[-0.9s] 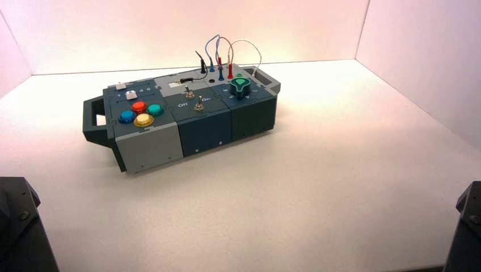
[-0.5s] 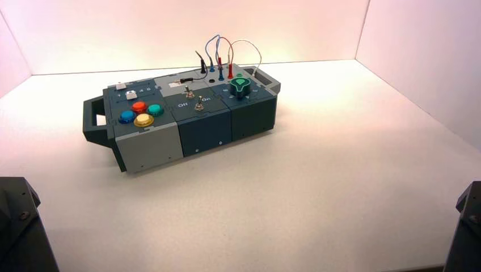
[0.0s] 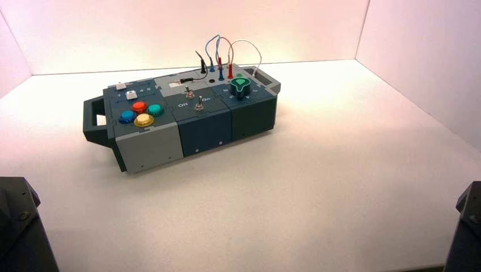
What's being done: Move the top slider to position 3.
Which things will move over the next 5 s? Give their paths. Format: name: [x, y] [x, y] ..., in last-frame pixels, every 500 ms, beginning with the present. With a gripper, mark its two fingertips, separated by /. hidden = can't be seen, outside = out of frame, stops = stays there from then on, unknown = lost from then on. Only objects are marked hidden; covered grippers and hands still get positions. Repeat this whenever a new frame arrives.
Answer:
robot's left gripper: outside [61, 18]/[61, 18] [92, 49]/[93, 49] [101, 69]/[101, 69] [108, 75]/[108, 75] [110, 81]/[110, 81] [110, 81]/[110, 81] [116, 81]/[116, 81] [118, 80]/[118, 80] [109, 77]/[109, 77] [104, 87]/[104, 87]

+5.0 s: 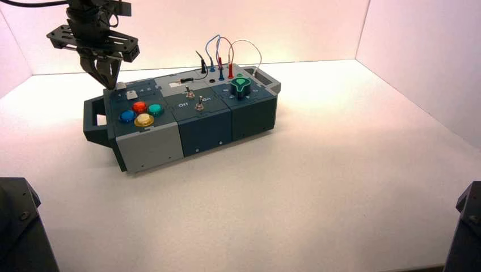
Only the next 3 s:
white slider knob: [120, 86] [121, 85] [125, 85] [129, 84] stops
robot's left gripper: [104, 87]/[104, 87] [105, 86]/[105, 86] [111, 83]/[111, 83] [115, 83]/[115, 83] [117, 84]/[117, 84] [118, 85]/[118, 85] [110, 83]/[110, 83]

